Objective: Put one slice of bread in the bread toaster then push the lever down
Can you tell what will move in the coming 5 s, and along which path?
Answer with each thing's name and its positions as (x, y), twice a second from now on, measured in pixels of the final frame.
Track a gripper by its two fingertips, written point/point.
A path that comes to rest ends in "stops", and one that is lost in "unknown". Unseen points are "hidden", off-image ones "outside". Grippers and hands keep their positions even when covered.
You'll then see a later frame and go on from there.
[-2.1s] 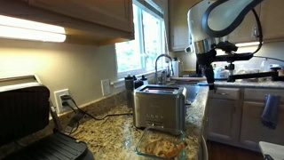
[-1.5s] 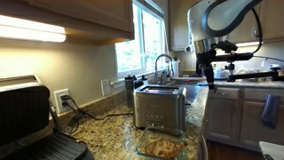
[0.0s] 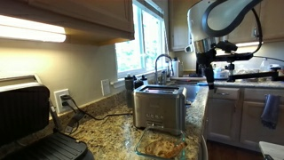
gripper: (209, 80)/(211, 88) (209, 80)/(211, 88) (209, 80)/(211, 88) (209, 81)/(211, 89) (211, 88)/(213, 98) (210, 91)/(214, 102) (209, 90)/(213, 101) (206, 91)/(212, 103) (204, 95)/(211, 108) (203, 101)/(213, 115) (205, 103)/(217, 119)

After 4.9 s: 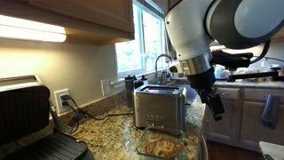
gripper: (204, 103)/(217, 118) (204, 103)/(217, 119) (198, 110)/(213, 127) (194, 113)/(208, 130) (192, 112)/(206, 130) (190, 115)/(204, 132) (190, 118)/(205, 136) (192, 122)/(211, 143) (189, 121)/(208, 141) (187, 122)/(203, 142) (186, 122)/(198, 140)

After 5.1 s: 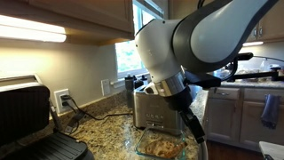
gripper: (187, 123)/(200, 141) (189, 126)/(203, 145) (187, 130)/(204, 151) (185, 134)/(203, 157) (182, 135)/(199, 158) (180, 134)/(196, 156) (180, 135)/(194, 156) (180, 137)/(195, 158) (180, 136)/(191, 154) (179, 135)/(190, 153) (176, 132)/(188, 152)

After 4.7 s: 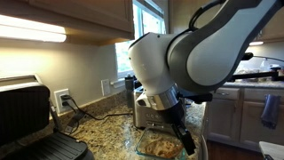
slice of bread: (170, 148) (170, 148) (170, 148) (170, 148) (170, 148) (170, 148) (170, 148) (170, 147) (169, 146) (167, 144) (167, 143)
gripper: (179, 135)/(190, 152) (174, 132)/(187, 152) (174, 135)/(187, 155) (173, 135)/(185, 156) (171, 135)/(183, 155) (169, 133)/(180, 153) (170, 134)/(181, 153) (170, 134)/(180, 153) (171, 137)/(178, 151) (173, 140)/(175, 145) (173, 141)/(174, 143)

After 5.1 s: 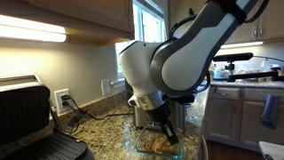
slice of bread: (167, 143) (167, 140) (167, 137) (167, 134) (166, 129) (166, 123) (166, 115) (168, 105) (169, 97) (169, 92) (166, 85)
gripper: (173, 140)/(174, 142) (172, 136)/(173, 138) (171, 132)/(172, 133) (170, 130)/(171, 132) (168, 123)/(168, 124) (169, 117)/(169, 118) (169, 109)/(170, 111) (170, 102)/(171, 103) (171, 94)/(172, 95) (171, 90)/(171, 91) (169, 82)/(169, 83)

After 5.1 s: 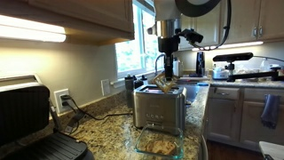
slice of bread: (166, 83) (164, 82) (163, 81) (162, 82) (161, 83) (160, 84) (159, 85) (158, 85) hidden hidden hidden
gripper: (168, 80)/(168, 81) (168, 76)/(168, 77) (166, 79)/(166, 80) (165, 79)/(164, 80) (164, 80)/(164, 81) (163, 81)/(163, 82) (161, 82)/(161, 83) (161, 82)/(160, 84) (161, 79)/(159, 85) stops

